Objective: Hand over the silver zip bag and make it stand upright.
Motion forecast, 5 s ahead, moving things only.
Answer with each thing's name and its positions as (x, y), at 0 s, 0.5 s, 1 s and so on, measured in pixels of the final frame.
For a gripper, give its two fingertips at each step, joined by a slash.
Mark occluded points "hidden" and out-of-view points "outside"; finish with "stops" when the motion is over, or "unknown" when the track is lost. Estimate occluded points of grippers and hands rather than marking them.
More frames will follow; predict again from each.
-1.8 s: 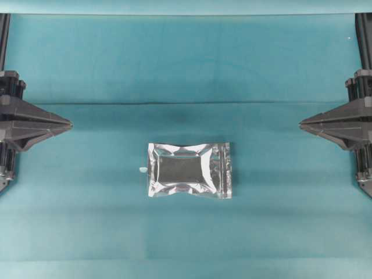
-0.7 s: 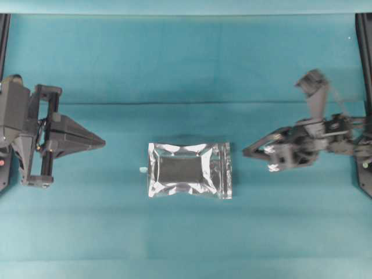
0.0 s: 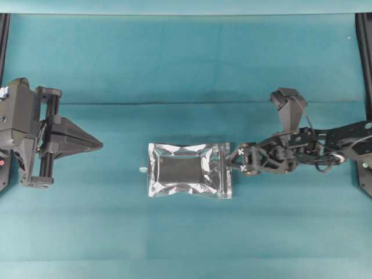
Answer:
silver zip bag: (189, 170) (189, 171) (188, 171) (188, 171) (190, 171) (201, 160) (211, 156) (208, 159) (199, 159) (197, 156) (194, 157)
robot's right gripper: (225, 161)/(248, 158) (211, 162)/(234, 159) (206, 164)/(229, 161) (216, 165)/(220, 164) (216, 164)/(218, 163) (221, 149)/(223, 147) (221, 145)/(222, 142) (212, 141)/(213, 138) (195, 151)/(195, 148) (194, 145)/(194, 142) (188, 147)/(188, 143)

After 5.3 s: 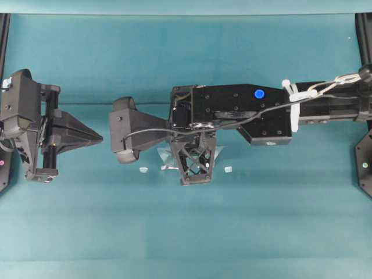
robot's left gripper: (106, 138)/(106, 139) (115, 122)/(115, 152) (142, 138)/(144, 177) (159, 137)/(162, 173) (178, 132)/(183, 167) (192, 133)/(198, 167) (195, 147)/(196, 158) (192, 150)/(194, 160) stops
robot's right gripper: (184, 147)/(184, 143) (183, 146)/(183, 143) (182, 146)/(182, 143) (182, 146)/(181, 143) (182, 146)/(181, 143) (181, 146)/(181, 142) (181, 144)/(181, 141) (181, 145)/(181, 141) (181, 166)/(180, 124) (200, 149)/(204, 106) (225, 157)/(226, 112)

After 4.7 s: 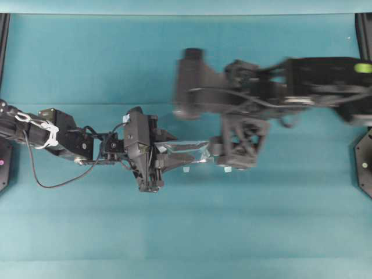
robot's right gripper: (211, 150)/(215, 106) (239, 155)/(239, 109) (270, 158)/(269, 113) (273, 159)/(272, 114) (273, 159)/(272, 114) (274, 160)/(272, 115) stops

